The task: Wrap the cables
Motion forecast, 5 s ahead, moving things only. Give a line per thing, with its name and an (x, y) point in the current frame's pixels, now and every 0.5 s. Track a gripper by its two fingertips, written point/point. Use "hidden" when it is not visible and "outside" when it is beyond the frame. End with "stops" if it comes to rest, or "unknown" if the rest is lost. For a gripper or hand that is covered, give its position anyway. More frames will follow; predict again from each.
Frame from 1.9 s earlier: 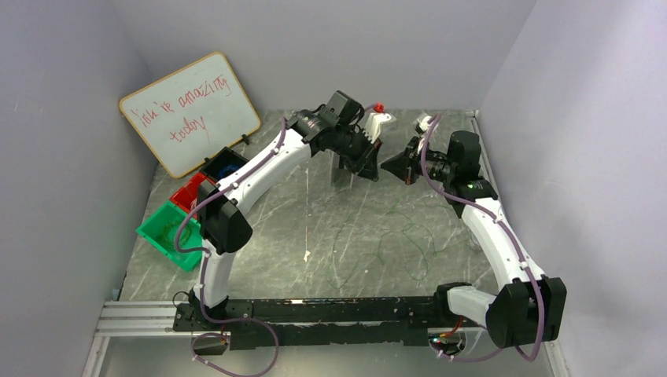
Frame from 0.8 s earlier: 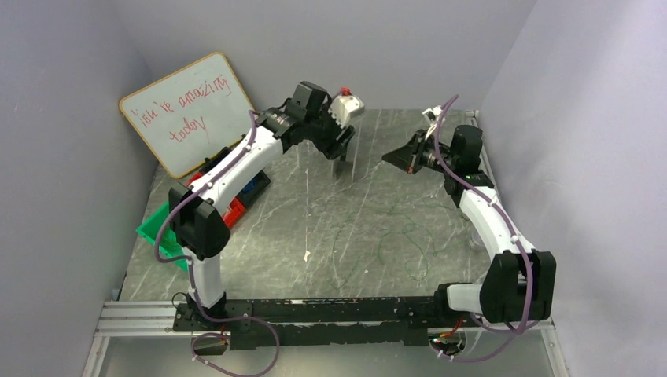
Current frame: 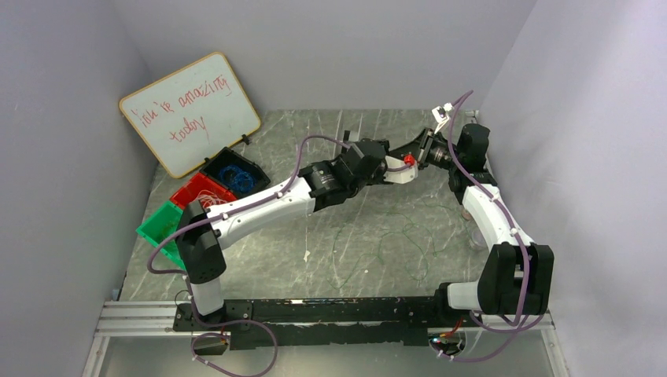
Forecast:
robot's left gripper: (364, 143)/(368, 164) (369, 146)/(372, 166) (371, 141)/(375, 160) (371, 140)/(375, 157) (372, 136)/(376, 152) (363, 118)/(372, 140) (299, 101)/(320, 115) (316, 104)/(338, 118) (322, 111)/(329, 137) (339, 120)/(329, 145) (339, 118)/(321, 137)

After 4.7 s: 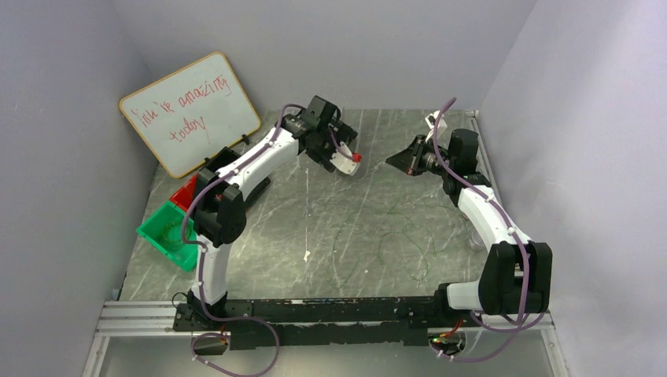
translucent grey spool: (348, 143) (350, 143) (351, 144) (350, 144) (351, 145) (353, 147) (353, 155) (352, 165) (351, 170) stops
robot's left gripper: (339, 129)/(326, 151) (343, 108)/(324, 125) (341, 123)/(322, 137) (341, 130)/(326, 141) (352, 137)/(343, 143) (344, 147)/(344, 147) (345, 153)/(345, 153) (346, 169)/(346, 169) (337, 177)/(337, 177) (340, 173)/(340, 173) (343, 168)/(342, 171)
robot's right gripper: (387, 159)/(387, 159) (389, 159)/(389, 159) (390, 158)/(390, 158) (394, 157)/(394, 157) (394, 157)/(394, 157) (393, 158)/(393, 158) (393, 159)/(393, 159) (387, 162)/(387, 162) (378, 173)/(378, 173) (373, 178)/(373, 178) (372, 181)/(372, 181)

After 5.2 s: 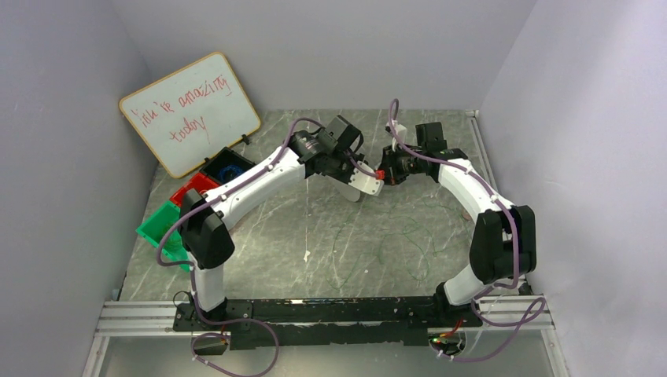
translucent grey spool: (350, 175) (347, 173) (343, 170) (339, 166) (335, 159) (331, 152) (321, 134) (314, 125) (302, 116) (295, 107) (294, 106)
robot's left gripper: (346, 164)/(344, 169) (350, 154)/(347, 166) (356, 152)/(357, 169) (364, 160)/(365, 176) (365, 165)/(366, 178) (367, 174)/(367, 174) (367, 171)/(367, 171) (355, 143)/(365, 171) (283, 90)/(310, 105) (250, 91)/(275, 89) (260, 87)/(284, 81)
robot's right gripper: (371, 181)/(371, 181) (369, 177)/(369, 177) (369, 179)/(369, 179) (376, 170)/(376, 170) (375, 170)/(375, 170) (375, 169)/(375, 169) (370, 171)/(370, 171) (373, 174)/(373, 174) (377, 170)/(377, 170) stops

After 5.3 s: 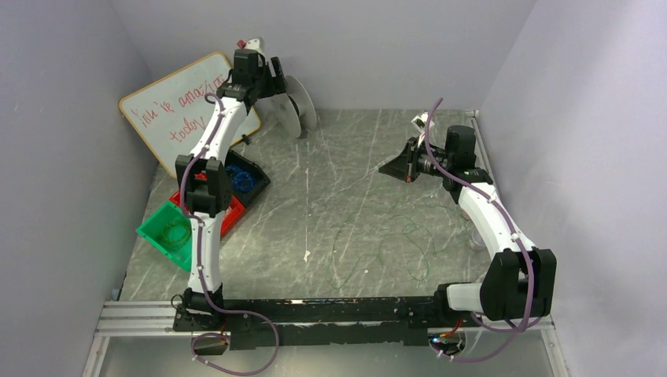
translucent grey spool: (294, 106) (298, 106) (317, 117) (347, 137) (359, 143) (357, 141) (358, 139) (360, 139) stops
robot's left gripper: (266, 89)/(287, 84) (283, 95)/(294, 94) (301, 110)/(302, 110) (338, 142)/(338, 142) (338, 131)/(338, 131) (335, 136)/(335, 136) (338, 135)/(338, 135) (339, 136)/(339, 136) (343, 138)/(343, 138) (345, 141)/(345, 141) (358, 149)/(358, 149)
robot's right gripper: (380, 169)/(380, 169) (380, 169)/(380, 169) (375, 171)/(375, 171) (365, 179)/(365, 179) (368, 179)/(368, 179) (367, 176)/(367, 176) (367, 177)/(367, 177) (367, 177)/(367, 177) (369, 178)/(369, 178) (373, 175)/(373, 175) (386, 170)/(386, 170)

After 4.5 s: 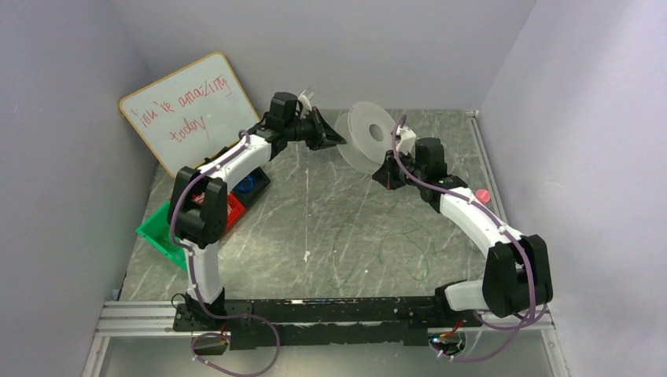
translucent grey spool: (366, 136) (361, 134) (356, 133) (351, 138) (345, 146) (344, 162) (343, 177) stops
robot's left gripper: (345, 142)/(346, 142) (358, 150)/(358, 150) (341, 149)/(341, 149) (328, 150)/(328, 150) (329, 151)/(330, 151) (330, 164)/(330, 164) (324, 159)/(328, 165) (328, 129)/(337, 154) (361, 161)/(362, 190) (363, 181)/(363, 181) (364, 194)/(364, 194)
robot's right gripper: (374, 175)/(374, 175) (386, 170)/(387, 170) (393, 164)/(393, 164) (392, 164)/(392, 164) (391, 165)/(391, 165) (391, 165)/(391, 165) (391, 164)/(391, 164) (387, 163)/(387, 163) (373, 164)/(373, 164) (371, 169)/(371, 169) (366, 177)/(366, 177)

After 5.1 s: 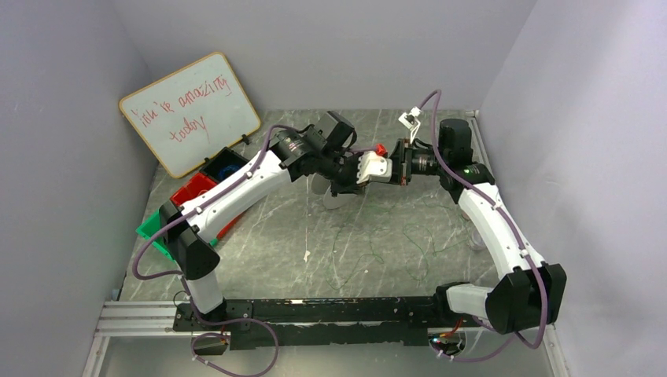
translucent grey spool: (340, 178) (343, 177) (346, 176) (348, 174) (350, 173) stops
robot's left gripper: (363, 194)/(363, 194) (367, 186)/(367, 186) (362, 173)/(362, 173) (366, 173)/(366, 173) (365, 174)/(365, 174) (365, 174)/(366, 174) (356, 159)/(361, 182) (348, 135)/(352, 166) (362, 166)/(360, 186) (364, 173)/(364, 173) (361, 160)/(361, 160)
robot's right gripper: (367, 178)/(367, 178) (376, 174)/(379, 171) (380, 165)/(386, 161) (368, 159)/(372, 158) (363, 155)/(366, 155) (361, 156)/(361, 156) (378, 151)/(378, 151) (372, 167)/(372, 167) (367, 173)/(367, 173) (368, 174)/(369, 172) (379, 163)/(382, 160)

